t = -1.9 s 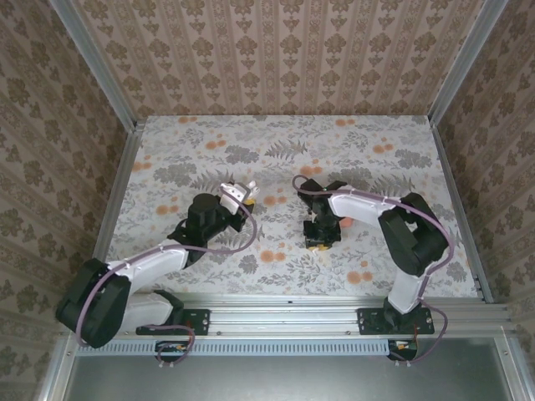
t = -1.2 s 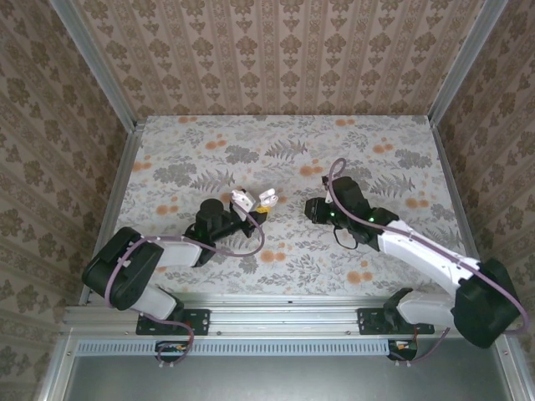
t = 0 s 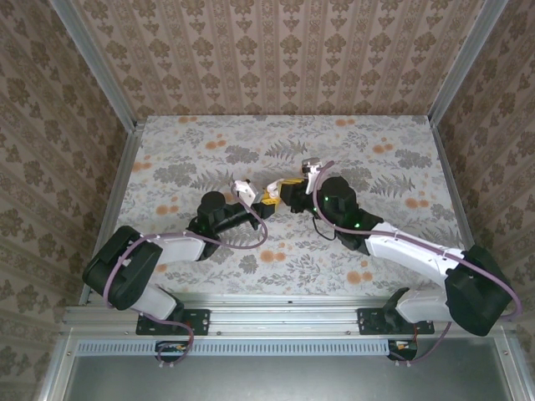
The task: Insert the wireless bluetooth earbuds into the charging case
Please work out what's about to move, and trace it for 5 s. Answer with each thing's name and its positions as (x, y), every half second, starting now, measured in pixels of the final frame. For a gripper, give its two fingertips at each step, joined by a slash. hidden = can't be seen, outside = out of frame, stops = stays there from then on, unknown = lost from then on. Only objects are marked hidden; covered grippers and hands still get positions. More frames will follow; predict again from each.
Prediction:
white charging case: (274, 189) (275, 186) (276, 185) (276, 186) (276, 186) (276, 187) (278, 191) (280, 198) (281, 201) (282, 201) (283, 205)
white earbud: (277, 188) (274, 187) hidden hidden hidden (280, 189) (283, 193) (285, 200) (286, 204) (287, 204) hidden
robot's left gripper: (276, 195)/(279, 199) (276, 194)/(279, 197) (276, 192)/(279, 196) (276, 194)/(278, 197) (275, 192)/(278, 196) (277, 194)/(279, 198) (275, 196)/(277, 201) (278, 203)/(279, 208) stops
robot's right gripper: (280, 184)/(284, 183) (274, 185)/(278, 183) (271, 187)/(275, 185) (271, 188)/(277, 186) (274, 187)/(283, 183) (284, 182)/(298, 176) (294, 186)/(315, 171) (300, 210)/(311, 183) (293, 211)/(297, 185) (284, 219)/(284, 196) (287, 220)/(286, 199)

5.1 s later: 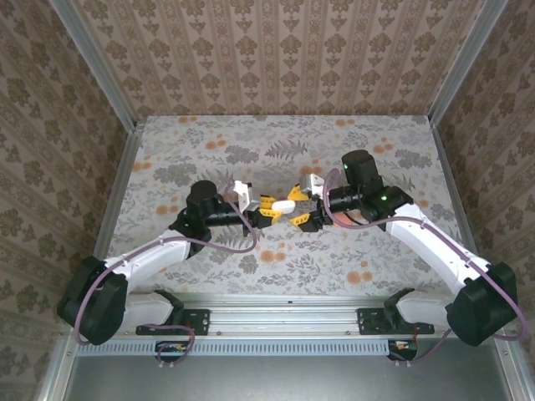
white charging case: (283, 206) (283, 206) (283, 206) (283, 206) (283, 206) (289, 214) (295, 217) (294, 216) (292, 216) (297, 220) (303, 221)
robot's left gripper: (280, 207)/(281, 212) (280, 207)/(281, 212) (280, 207)/(281, 212) (280, 208)/(281, 213) (280, 208)/(281, 213) (275, 196)/(280, 215) (252, 178)/(271, 202) (218, 176)/(247, 188) (215, 187)/(243, 197) stops
robot's right gripper: (289, 221)/(288, 200) (292, 217)/(292, 196) (286, 216)/(284, 199) (284, 213)/(284, 204) (284, 211)/(284, 205) (292, 218)/(291, 212) (297, 220)/(298, 215) (293, 216)/(295, 213) (292, 216)/(295, 215) (297, 221)/(301, 221) (303, 221)/(308, 221)

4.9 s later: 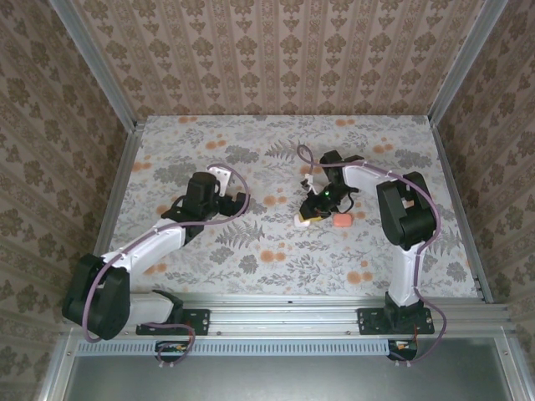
robot's left gripper: (217, 187)/(244, 195) (221, 187)/(248, 195) (224, 187)/(250, 196) (224, 187)/(250, 196) (222, 187)/(249, 196) (214, 181)/(242, 189) (163, 164)/(196, 166) (151, 196)/(182, 194) (159, 196)/(188, 195) (154, 192)/(183, 189) (154, 193)/(184, 190)
robot's right gripper: (302, 220)/(306, 221) (306, 220)/(311, 221) (306, 221)/(314, 223) (306, 220)/(316, 222) (311, 216)/(322, 217) (313, 195)/(324, 195) (333, 173)/(361, 170) (352, 181)/(383, 180) (361, 185)/(391, 186) (357, 185)/(386, 185) (357, 185)/(385, 185)

